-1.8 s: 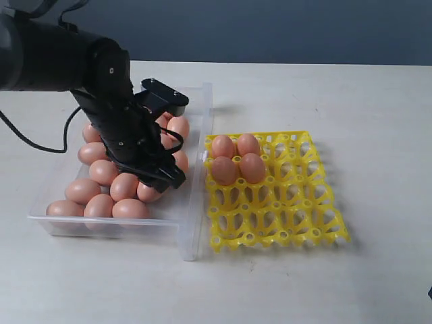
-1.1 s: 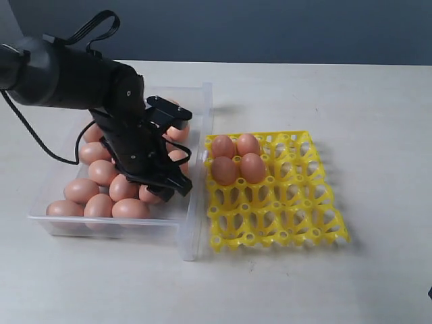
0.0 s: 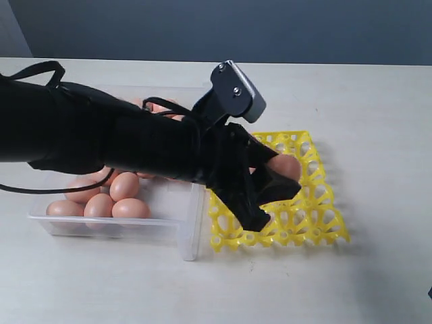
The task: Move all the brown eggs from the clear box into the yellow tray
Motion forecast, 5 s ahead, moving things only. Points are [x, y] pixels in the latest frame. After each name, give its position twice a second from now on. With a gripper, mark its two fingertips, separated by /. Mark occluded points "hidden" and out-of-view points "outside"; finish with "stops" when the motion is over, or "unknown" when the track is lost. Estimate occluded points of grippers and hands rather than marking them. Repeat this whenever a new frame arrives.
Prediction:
brown egg: [282, 170] [346, 177] [243, 191] [294, 115] [250, 157] [238, 174] [232, 186] [227, 195] stops
robot's left gripper: [278, 162]/[296, 192] [340, 174]/[369, 182] [242, 186]/[266, 204] [284, 110]/[315, 133] [236, 142]/[260, 166] [236, 184]/[256, 209] [231, 177]/[250, 200] [229, 173]/[254, 200] [157, 121]/[182, 136] [123, 171]/[139, 189] [128, 197]/[135, 219]

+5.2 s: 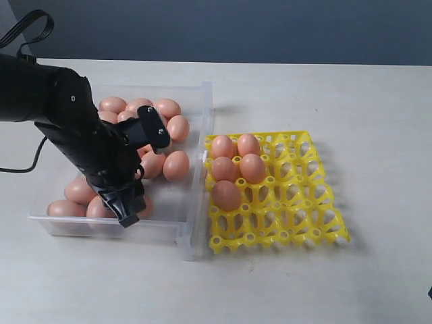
brown egg: [137, 207] [144, 201] [147, 191] [180, 184] [235, 180] [265, 180] [261, 185] [260, 191] stops
robot's left gripper: [131, 191]/[139, 213] [146, 185]/[149, 213] [143, 186]/[147, 218] [176, 149]/[190, 177] [266, 176]/[278, 206] [261, 178]/[274, 205] [262, 177]/[277, 208] [270, 140]/[283, 166] [233, 164]/[234, 165] [213, 201]/[214, 201] [223, 197]/[224, 198]

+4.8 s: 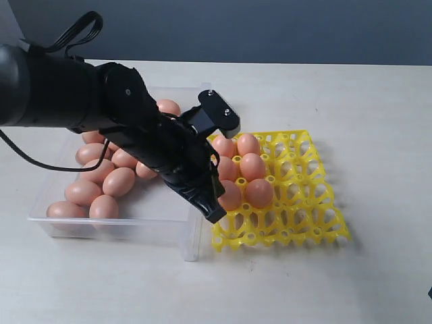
brown egg: hidden hidden [175, 165] [175, 165] [175, 165] [175, 165] [175, 165] [177, 165] [176, 167] [186, 138] [250, 187]
robot's left gripper: [220, 194]/[220, 194] [225, 191]/[226, 191] [227, 173]/[227, 173] [239, 171]/[239, 171] [238, 180]/[238, 180] [226, 157]/[226, 157] [147, 145]/[166, 159] [165, 144]/[187, 156] [174, 164]/[192, 176] [172, 128]/[191, 143] [250, 175]/[262, 204]

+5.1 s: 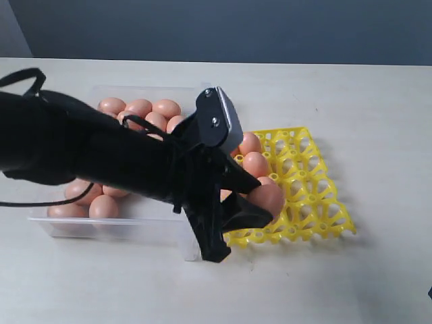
brown egg: [265, 201] [244, 222] [245, 221] [246, 219] [244, 220] [243, 221] [242, 221] [242, 221] [234, 224] stops
robot's left gripper: [257, 187]/[268, 219] [238, 212]/[249, 241] [242, 203]/[252, 232] [238, 197]/[253, 237] [253, 200]/[253, 200] [227, 234]/[227, 235] [230, 220]/[230, 221] [272, 194]/[272, 195] [253, 211]/[253, 212] [225, 214]/[225, 214] [222, 231]/[222, 232]

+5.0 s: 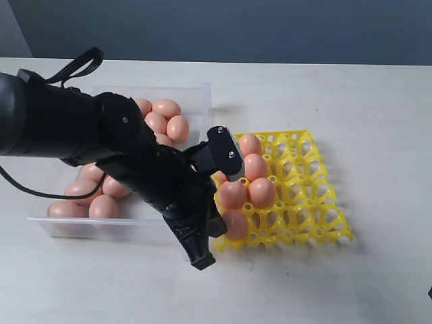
brown egg: hidden hidden [151, 164] [151, 164] [153, 166] [153, 170] [164, 134] [243, 166] [288, 206] [282, 212] [274, 216]
robot's left gripper: [222, 231]/[222, 232] [222, 211]/[222, 211] [153, 136]/[170, 149] [142, 139]/[161, 152] [148, 157]/[166, 172] [154, 161]/[173, 176] [158, 148]/[176, 163] [282, 180]/[295, 210] [297, 214]/[306, 243] [286, 209]/[296, 237] [289, 191]/[304, 230]

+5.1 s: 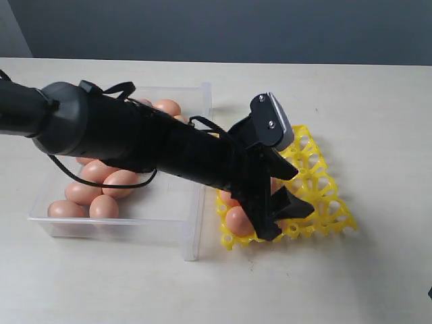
brown egg: [234, 192] [234, 192] [234, 192] [234, 192] [225, 184] stops
brown egg: [265, 188] hidden [265, 188] [265, 188] [257, 187] stops
brown egg: [240, 221] [240, 221] [240, 221] [240, 221] [223, 213] stops
brown egg: [272, 216] [271, 216] [271, 216] [271, 216] [254, 214] stops
brown egg: hidden hidden hidden [156, 144] [156, 144] [156, 144] [156, 144] [156, 144] [155, 145] [205, 130] [267, 112]
robot's left gripper: [294, 180]/[309, 217] [291, 202]/[291, 202] [336, 214]/[336, 214] [313, 214]/[313, 214] [287, 225]/[288, 225] [310, 174]/[310, 174] [178, 85]/[187, 90] [148, 127]/[167, 146] [153, 136]/[168, 156] [157, 127]/[170, 144] [268, 118]/[280, 135]

